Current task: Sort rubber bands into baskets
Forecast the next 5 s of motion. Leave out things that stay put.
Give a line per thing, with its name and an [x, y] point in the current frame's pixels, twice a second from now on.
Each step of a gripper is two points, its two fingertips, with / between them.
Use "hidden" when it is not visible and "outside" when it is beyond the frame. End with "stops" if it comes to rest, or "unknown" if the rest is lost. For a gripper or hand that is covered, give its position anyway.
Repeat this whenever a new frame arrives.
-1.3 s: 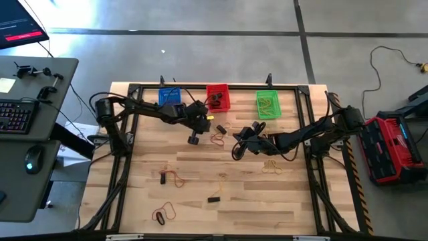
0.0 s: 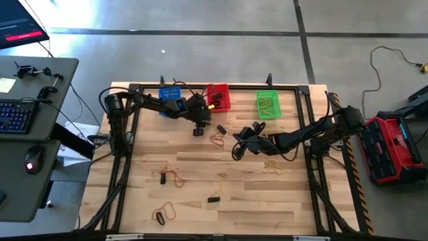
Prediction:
yellow rubber band: [222, 127] [222, 127] [221, 127] [220, 127] [218, 128] [214, 132] [214, 138] [215, 140] [216, 142] [217, 143] [225, 136]
robot's left gripper: [209, 121]/[209, 125] [208, 127]/[208, 127] [209, 126]/[209, 126] [211, 127]/[211, 127] [210, 123]/[210, 123] [211, 125]/[211, 125] [212, 132]/[212, 132] [214, 137]/[214, 137] [213, 135]/[213, 135] [213, 132]/[213, 137] [218, 132]/[216, 139]
robot's right gripper: [233, 135]/[233, 135] [233, 135]/[233, 135] [233, 135]/[233, 135] [233, 135]/[233, 135] [230, 138]/[230, 137] [225, 141]/[227, 137] [215, 143]/[218, 137] [211, 140]/[215, 132] [213, 138]/[213, 138] [213, 138]/[213, 137] [224, 125]/[224, 125]

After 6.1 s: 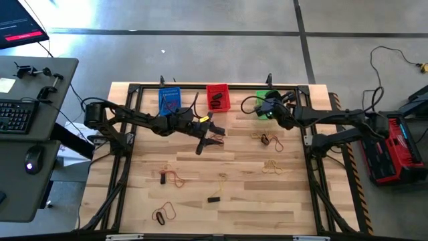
robot's left gripper: [225, 136]/[223, 143] [225, 136]/[223, 143] [227, 137]/[225, 144] [228, 138]/[227, 145] [228, 141]/[226, 148] [228, 142]/[225, 149] [225, 142]/[222, 150] [226, 143]/[223, 150] [226, 150]/[223, 156] stops
robot's right gripper: [269, 93]/[269, 93] [273, 95]/[273, 95] [270, 97]/[270, 97] [268, 101]/[268, 101] [266, 101]/[271, 99] [263, 100]/[269, 98] [258, 104]/[263, 99] [262, 135]/[266, 129] [273, 140]/[276, 134] [270, 139]/[273, 134] [271, 137]/[271, 137]

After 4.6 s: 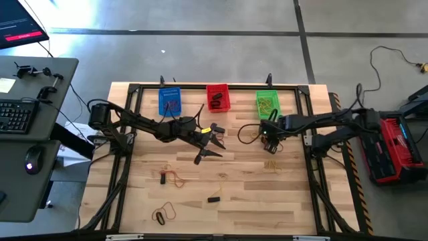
red rubber band: [276, 143] [275, 143] [263, 143] [251, 143] [242, 145] [236, 147] [235, 147] [236, 147] [236, 148] [234, 149] [228, 148]
robot's left gripper: [226, 150]/[223, 156] [225, 150]/[223, 156] [225, 150]/[222, 156] [227, 148]/[225, 155] [230, 146]/[229, 155] [231, 144]/[230, 153] [233, 144]/[232, 154] [233, 144]/[233, 153] [237, 145]/[237, 153] [234, 150]/[234, 150] [228, 139]/[228, 139]
robot's right gripper: [270, 139]/[272, 135] [271, 136]/[271, 135] [268, 130]/[268, 130] [256, 135]/[256, 135] [240, 143]/[240, 143] [238, 142]/[238, 142] stops

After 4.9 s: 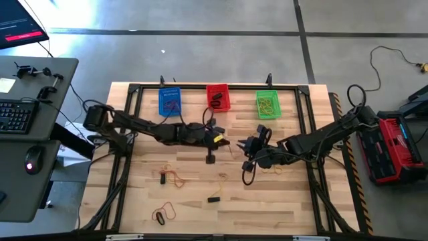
red rubber band: [231, 151] [215, 137] [200, 124] [185, 110] [175, 98] hidden hidden hidden hidden hidden [171, 104]
robot's left gripper: [230, 142]/[230, 142] [220, 127]/[220, 127] [202, 109]/[202, 109] [182, 96]/[182, 96] [174, 93]/[174, 93] [173, 97]/[173, 97] [173, 99]/[175, 100] [173, 98]/[176, 101] [181, 105]/[183, 108] [179, 141]/[179, 143] [172, 161]/[171, 163]

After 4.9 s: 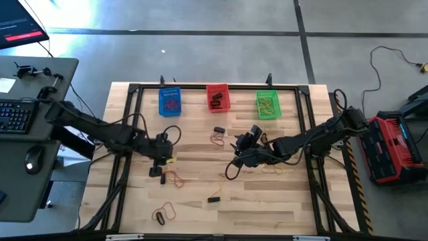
yellow rubber band: [171, 175] [171, 175] [171, 175] [171, 175] [173, 173] [176, 167] [184, 158] [192, 152] [199, 150] [201, 151] [204, 149]
robot's left gripper: [173, 159]/[173, 161] [166, 165]/[166, 167] [169, 162]/[169, 164] [169, 164]/[169, 166] [172, 160]/[172, 160] [175, 152]/[175, 152] [185, 150]/[185, 150] [192, 142]/[192, 142] [199, 141]/[199, 141] [200, 143]/[200, 143] [201, 137]/[201, 142]
robot's right gripper: [231, 143]/[235, 137] [231, 143]/[235, 137] [231, 143]/[235, 137] [231, 143]/[235, 137] [231, 144]/[234, 138] [226, 151]/[229, 144] [208, 155]/[210, 148] [201, 153]/[203, 146] [199, 150]/[202, 141] [200, 146]/[201, 146] [202, 146]/[202, 146]

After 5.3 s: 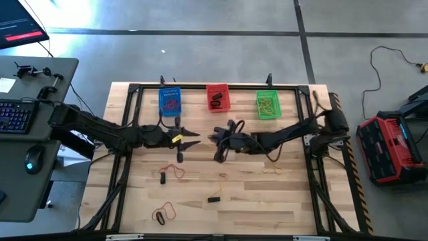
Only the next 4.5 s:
yellow rubber band: [208, 145] [245, 118] [256, 112] [267, 106] hidden [268, 109] [267, 109] [267, 109] [267, 109] hidden
robot's right gripper: [208, 137]/[208, 137] [236, 107]/[236, 107] [257, 91]/[257, 91] [268, 89]/[268, 89] [271, 100]/[271, 100] [268, 102]/[268, 102] [267, 101]/[267, 101] [267, 101]/[272, 99] [256, 97]/[257, 97] [246, 112]/[246, 112]

